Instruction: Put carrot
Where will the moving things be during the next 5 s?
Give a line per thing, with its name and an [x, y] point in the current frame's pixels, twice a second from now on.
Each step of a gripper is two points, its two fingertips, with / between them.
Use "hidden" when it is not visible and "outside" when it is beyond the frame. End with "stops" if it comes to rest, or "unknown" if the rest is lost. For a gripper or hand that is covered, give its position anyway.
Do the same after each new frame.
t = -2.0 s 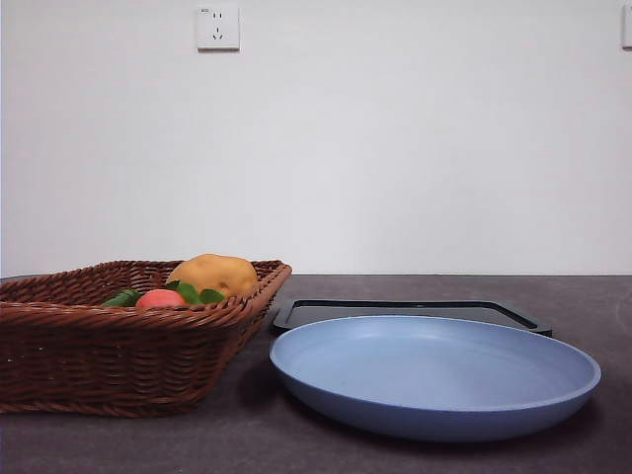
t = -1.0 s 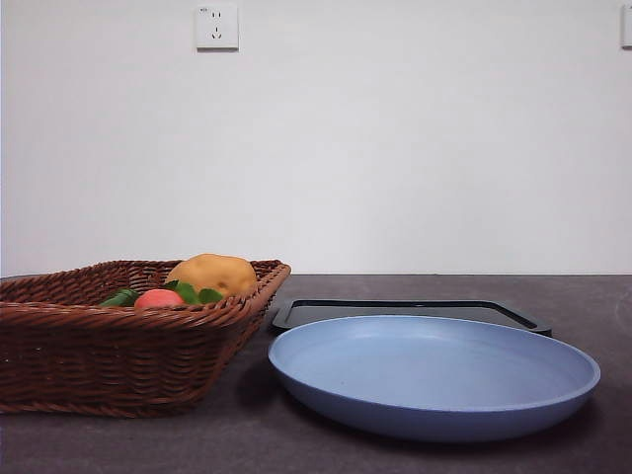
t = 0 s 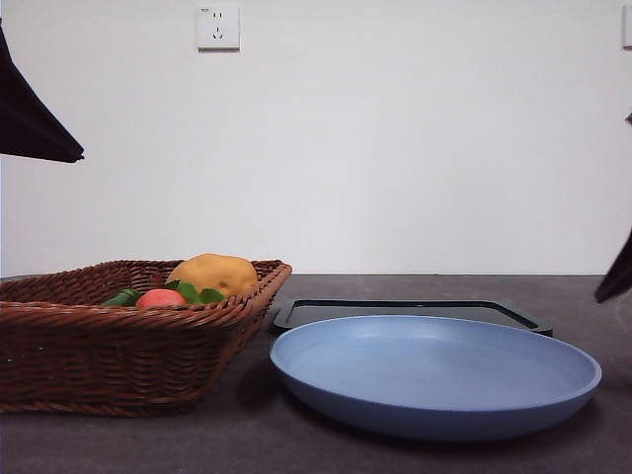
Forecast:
blue plate: [434, 375] [441, 368] [467, 340] [492, 315] [493, 313] [492, 313] [486, 314] [473, 319] [465, 311] [442, 271] [411, 295]
toy carrot with green leaves: [164, 309] [164, 309] [164, 309] [165, 309] [174, 304] [221, 225] [323, 141] [438, 211] [458, 278] [449, 249] [425, 280]
left gripper: [83, 151]/[76, 160] [101, 131]/[67, 180] [127, 166]/[79, 213] [172, 268]/[106, 289] [183, 322]/[131, 328] [221, 239]/[188, 248] [339, 145]/[295, 162] [452, 212]/[407, 228] [442, 220]/[398, 243] [397, 100]/[347, 148] [366, 15]/[319, 69]
right gripper: [596, 299]/[630, 344] [558, 352]/[592, 386] [587, 351]/[602, 366] [621, 314]/[630, 329] [621, 311]/[630, 326] [621, 311]/[630, 326] [615, 313]/[628, 328] [602, 318]/[617, 332] [591, 310]/[605, 322] [538, 258]/[550, 263] [486, 286]/[502, 290]

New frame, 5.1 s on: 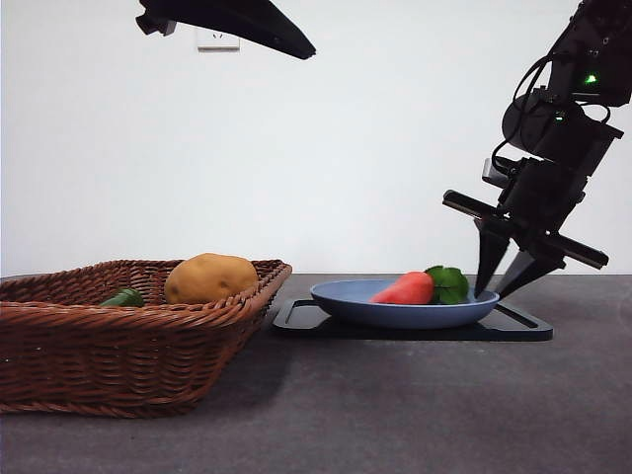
left gripper: [360, 0]/[314, 53] [354, 0]/[314, 16] [274, 0]/[235, 20] outside outside outside outside outside outside outside outside
right gripper: [476, 296]/[493, 300] [494, 204]/[519, 212] [528, 84]/[534, 88] [581, 32]/[586, 39] [613, 35]/[617, 42] stops

